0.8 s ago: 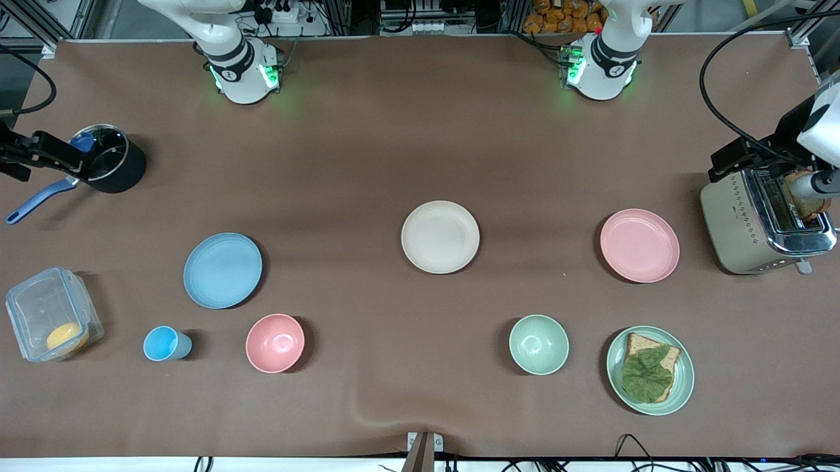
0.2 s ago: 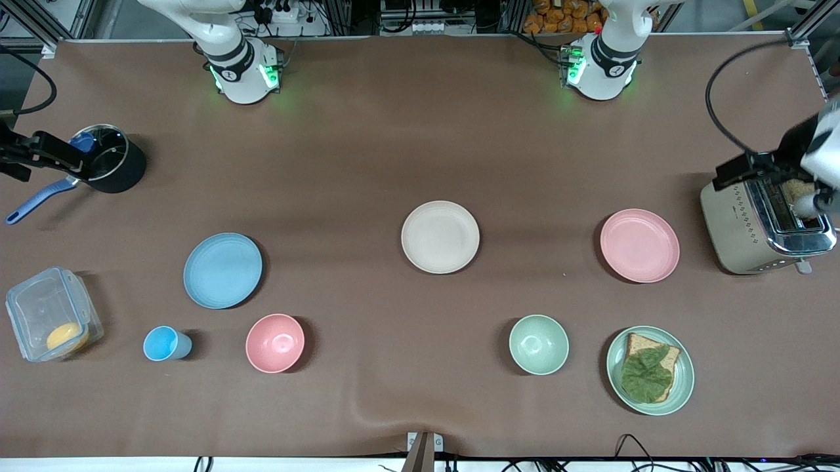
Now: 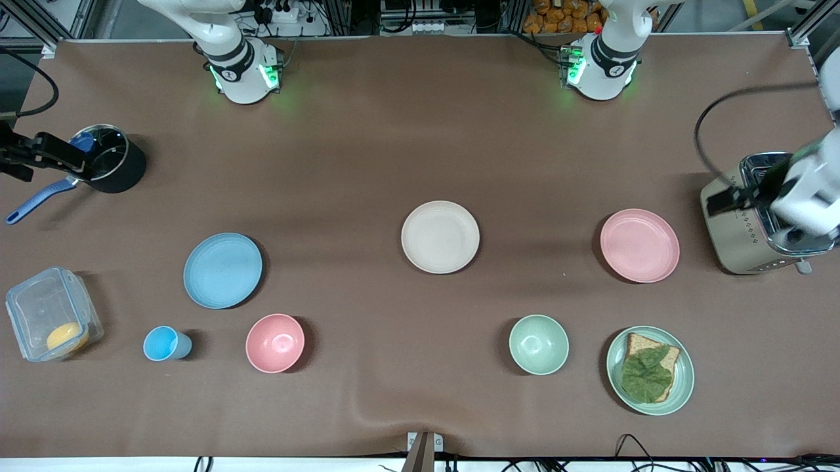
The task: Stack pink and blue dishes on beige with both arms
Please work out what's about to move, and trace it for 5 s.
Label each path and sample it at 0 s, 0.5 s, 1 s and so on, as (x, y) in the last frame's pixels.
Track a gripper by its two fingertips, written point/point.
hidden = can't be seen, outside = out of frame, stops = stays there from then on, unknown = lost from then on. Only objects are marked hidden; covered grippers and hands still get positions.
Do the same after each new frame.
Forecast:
pink plate: (639, 245) (639, 245) (639, 245) (639, 245) (641, 252) (637, 262) (594, 251) (508, 228) (467, 225) (447, 229) (443, 233)
blue plate: (223, 270) (223, 270) (223, 270) (223, 270) (223, 270) (224, 271) (227, 271) (230, 271) (227, 270) (233, 264) (261, 255)
robot's left gripper: (708, 216)/(758, 210) (678, 247)/(717, 240) (674, 252)/(707, 243) (666, 256)/(697, 247) (667, 255)/(685, 250) (674, 257)/(677, 257) (640, 244)/(641, 243) (544, 223)/(546, 223) (490, 219)/(491, 219) (484, 226)/(485, 226) (477, 228)/(479, 228)
robot's right gripper: (36, 177)/(90, 176) (93, 212)/(138, 211) (140, 249)/(180, 248) (166, 262)/(199, 263) (176, 267)/(207, 269) (188, 266)/(209, 269) (196, 267)/(200, 267) (193, 267)/(195, 267) (188, 265)/(190, 265) (190, 261)/(192, 261) (220, 248)/(221, 248)

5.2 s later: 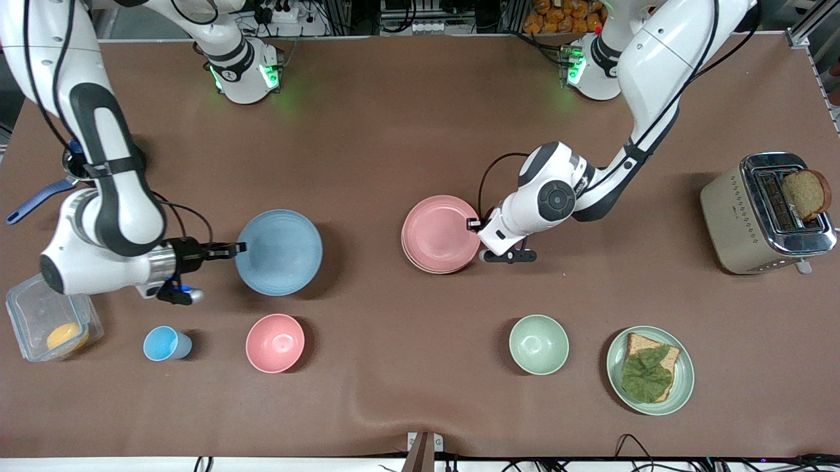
blue plate: (280, 252) (322, 247) (353, 246) (397, 242) (422, 237) (437, 232) stops
robot's left gripper: (477, 230)/(479, 230) (466, 236)/(487, 236) (538, 254)/(577, 248) (618, 232)/(665, 222) (687, 215)/(742, 206) (703, 201)/(759, 193) (711, 192)/(767, 185) (712, 191)/(768, 184) (712, 191)/(768, 184) (712, 191)/(768, 183) (701, 184)/(755, 178)
robot's right gripper: (244, 246)/(245, 246) (286, 237)/(287, 237) (315, 235)/(317, 235) (363, 225)/(365, 225) (391, 218)/(393, 218) (404, 213)/(406, 213) (410, 211)/(412, 211) (410, 212)/(412, 213) (401, 210)/(421, 218) (326, 217)/(361, 224) (207, 232)/(245, 230)

